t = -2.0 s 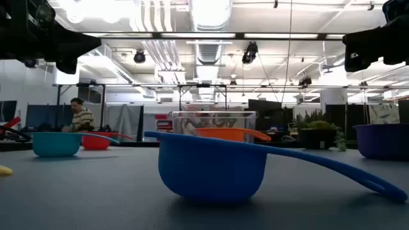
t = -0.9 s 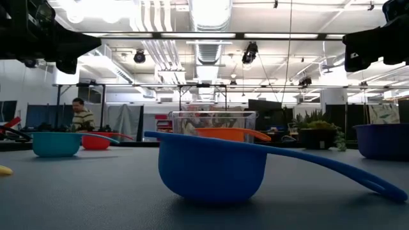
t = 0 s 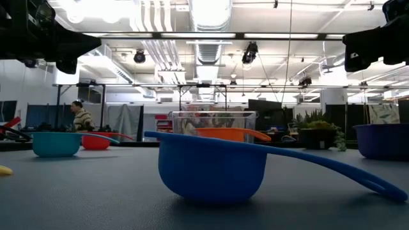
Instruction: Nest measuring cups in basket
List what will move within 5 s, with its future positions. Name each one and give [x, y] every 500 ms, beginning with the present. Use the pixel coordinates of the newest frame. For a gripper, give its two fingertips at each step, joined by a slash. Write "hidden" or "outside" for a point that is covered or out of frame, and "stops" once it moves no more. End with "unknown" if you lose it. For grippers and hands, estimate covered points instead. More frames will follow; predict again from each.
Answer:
orange measuring cup: [224, 141] [224, 141] [224, 141] [224, 141] [224, 141] [224, 141] [224, 141] [224, 141] [223, 139] [222, 130] [228, 92]
robot's left gripper: [100, 42]/[100, 42] [100, 42]/[100, 42] [100, 42]/[100, 42] [100, 38]/[100, 38] [100, 35]/[100, 35] [109, 36]/[109, 36] [163, 27]/[163, 16] [217, 79]/[223, 76] [222, 124]/[227, 129] [218, 148]/[219, 154] [223, 127]/[223, 127]

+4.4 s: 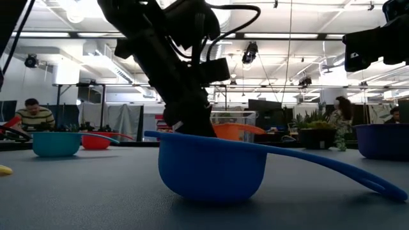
orange measuring cup: [221, 138] [227, 100] [232, 61] [234, 40] [231, 43] [228, 46] [228, 45] [228, 44] [227, 44] [227, 44] [238, 48]
robot's left gripper: [218, 145]/[220, 153] [218, 141]/[218, 142] [238, 56]/[238, 56] [242, 27]/[241, 27] [243, 19]/[243, 19] [227, 43]/[226, 43] [222, 49]/[222, 48] [228, 43]/[227, 43] [227, 38]/[226, 38] [227, 38]/[226, 37] [225, 46]/[218, 38]
robot's right gripper: [345, 54]/[345, 54] [345, 54]/[345, 54] [342, 32]/[342, 32] [326, 24]/[326, 24] [294, 38]/[294, 38] [273, 44]/[270, 45] [276, 27]/[274, 28] [276, 41]/[267, 42] [269, 61]/[262, 59] [263, 57]/[263, 57] [274, 61]/[274, 61]

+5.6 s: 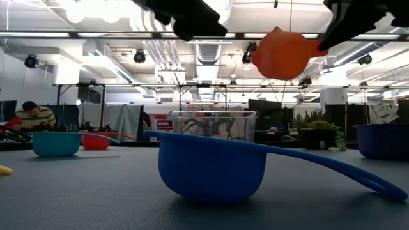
orange measuring cup: [284, 54] [284, 66] [276, 68] [270, 73] [254, 83] [247, 86] [247, 85] [247, 85] [246, 86] [245, 89] [286, 73]
robot's left gripper: [225, 32]/[218, 20] [245, 34]/[247, 18] [261, 67]/[266, 56] [269, 61]/[270, 60] [250, 85]/[250, 86] [248, 82]/[248, 83] [246, 85]/[246, 85] [247, 84]/[247, 84] [245, 85]/[245, 85] [244, 86]/[244, 87] [240, 69]/[242, 73]
robot's right gripper: [320, 49]/[320, 49] [318, 49]/[318, 49] [310, 48]/[310, 48] [309, 47]/[308, 47] [302, 21]/[298, 23] [264, 44]/[266, 49] [252, 51]/[254, 60] [249, 56]/[252, 69] [239, 77]/[242, 86] [241, 87]/[241, 87] [278, 73]/[278, 73]

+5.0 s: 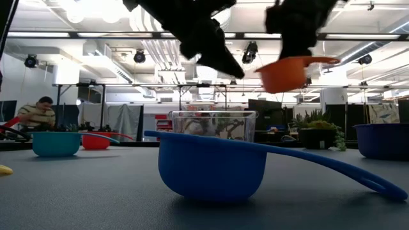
orange measuring cup: [286, 73] [345, 77] [361, 98] [376, 120] [385, 134] [385, 136] [375, 134] [364, 130] [352, 126] [288, 114] [246, 122]
purple measuring cup: [388, 141] [388, 141] [387, 141] [385, 141] [385, 141] [384, 141] [374, 139] [362, 136] [350, 133] [285, 121] [244, 128]
robot's left gripper: [240, 69]/[242, 73] [252, 35]/[257, 29] [257, 27]/[260, 18] [258, 28]/[261, 20] [258, 27]/[261, 18] [258, 28]/[261, 20] [259, 27]/[261, 18] [259, 27]/[261, 18] [259, 27]/[261, 17] [222, 18]/[222, 7] [156, 36]/[153, 25]
robot's right gripper: [278, 73]/[278, 73] [336, 77]/[336, 77] [365, 96]/[365, 96] [379, 111]/[379, 111] [374, 101]/[380, 104] [384, 105]/[392, 106] [380, 120]/[388, 121] [379, 132]/[389, 135] [351, 127]/[351, 127] [291, 114]/[291, 114] [239, 126]/[239, 126]

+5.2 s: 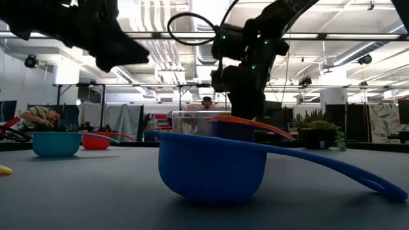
orange measuring cup: [236, 130] [228, 132] [223, 135] stops
purple measuring cup: [234, 137] [225, 139] [221, 140] stops
red measuring cup: [98, 140] [98, 140] [98, 140] [98, 140] [98, 140] [98, 139] [115, 113] [152, 78] [187, 77] [204, 96] [220, 116]
robot's left gripper: [148, 60]/[149, 54] [133, 85]/[136, 81] [118, 108]/[124, 108] [114, 125]/[120, 128] [102, 132]/[108, 135] [104, 145]/[107, 146] [122, 112]/[122, 112] [154, 66]/[154, 66] [208, 69]/[208, 69] [224, 104]/[224, 104] [221, 109]/[223, 107]
robot's right gripper: [235, 135]/[235, 135] [228, 117]/[230, 119] [236, 97]/[236, 101] [263, 74]/[263, 78] [264, 75]/[263, 79] [263, 77]/[263, 80] [255, 67]/[255, 72] [251, 48]/[251, 58] [266, 27]/[265, 38] [273, 30]/[272, 41] [273, 33]/[272, 43]

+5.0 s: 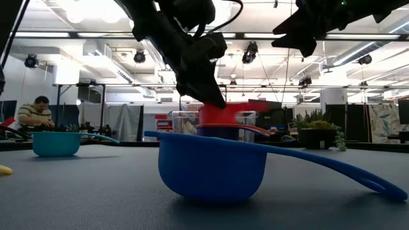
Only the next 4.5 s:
red measuring cup: [220, 116] [221, 129] stops
robot's left gripper: [221, 109]/[223, 107] [218, 92]/[221, 87] [196, 56]/[198, 47] [176, 62]/[176, 54] [178, 55]/[177, 47] [179, 46]/[177, 37] [177, 42]/[175, 33] [157, 38]/[153, 30] [154, 36]/[150, 27] [154, 37]/[151, 28]
robot's right gripper: [273, 33]/[272, 43] [275, 39]/[274, 49] [279, 48]/[277, 58] [276, 63]/[273, 71] [325, 75]/[311, 86] outside/[404, 107] outside outside outside [283, 88]/[283, 88]

